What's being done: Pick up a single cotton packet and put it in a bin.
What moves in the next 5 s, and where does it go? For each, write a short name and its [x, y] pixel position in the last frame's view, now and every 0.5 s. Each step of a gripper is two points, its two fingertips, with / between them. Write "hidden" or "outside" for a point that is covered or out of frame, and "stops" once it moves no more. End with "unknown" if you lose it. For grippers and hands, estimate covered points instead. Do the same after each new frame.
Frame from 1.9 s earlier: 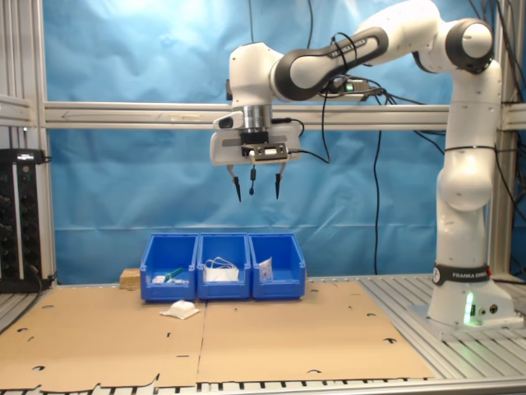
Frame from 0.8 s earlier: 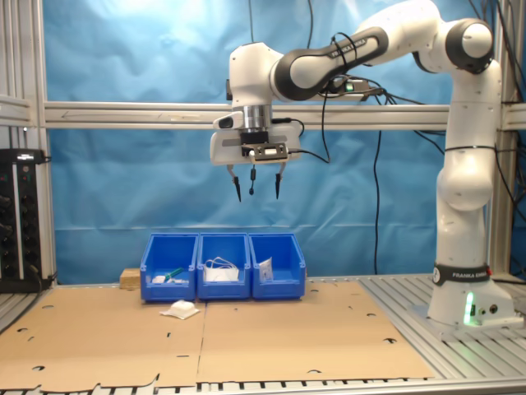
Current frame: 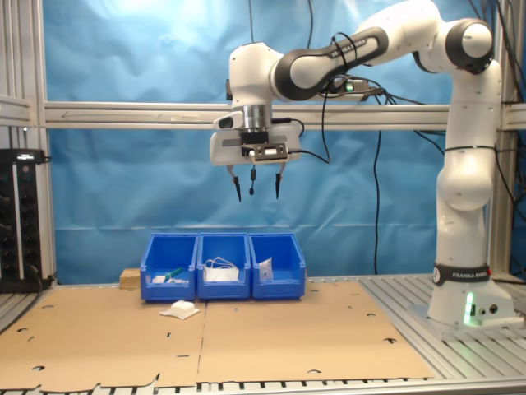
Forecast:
gripper: [241, 202]/[276, 200] [241, 202]/[276, 200] [241, 202]/[276, 200] [241, 202]/[276, 200] [227, 201]/[262, 200] [210, 210]/[243, 209] [195, 211]/[228, 211] [188, 214]/[221, 215] [183, 218]/[215, 219] [174, 230]/[206, 231] [166, 232]/[198, 233]

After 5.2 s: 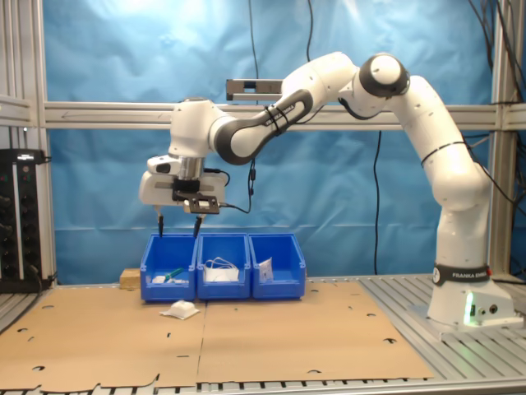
gripper: [161, 239]/[194, 239] [162, 264]/[194, 261] [167, 277]/[198, 273] [164, 293]/[195, 288] [165, 299]/[195, 294] [166, 302]/[195, 297] [167, 303]/[196, 299] [167, 304]/[196, 300] [171, 309]/[200, 304] stops

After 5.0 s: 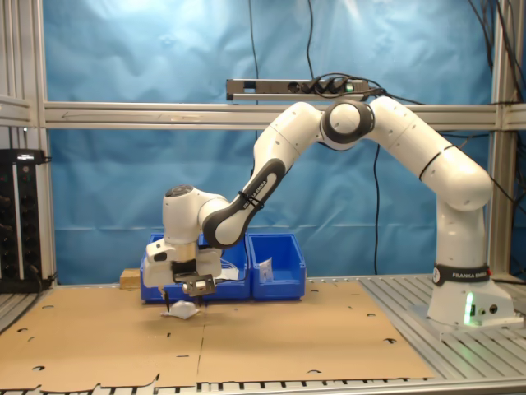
white cotton packet: [181, 309] [181, 309] [181, 309] [181, 309] [185, 309] [186, 309] [190, 298] [196, 281] [205, 262] [225, 231] [244, 222]
gripper: [169, 310]/[199, 305] [169, 310]/[199, 305] [169, 310]/[199, 305] [169, 310]/[199, 305] [176, 309]/[192, 306] [182, 307]/[185, 306] [182, 307]/[185, 306] [195, 295]/[198, 295] [203, 260]/[206, 259] [222, 230]/[225, 230] [240, 220]/[243, 220]

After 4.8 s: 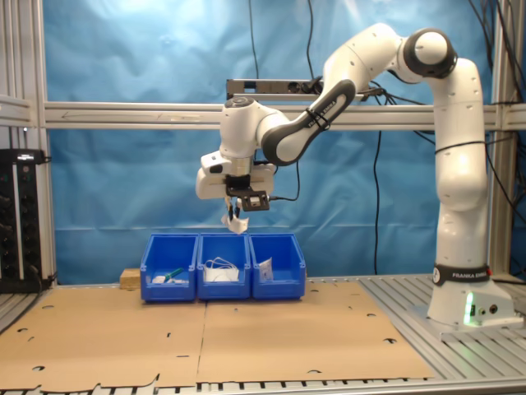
white cotton packet: [235, 224] [256, 220] [268, 219] [270, 218] [273, 218] [274, 222] [274, 244] [274, 267] [280, 271] [286, 276] [288, 277]
gripper: [232, 222]/[235, 222] [252, 218]/[255, 218] [264, 217]/[267, 217] [270, 215]/[272, 215] [270, 215]/[272, 215] [270, 215]/[272, 215] [270, 215]/[272, 215] [269, 215]/[275, 215] [259, 216]/[284, 214] stops

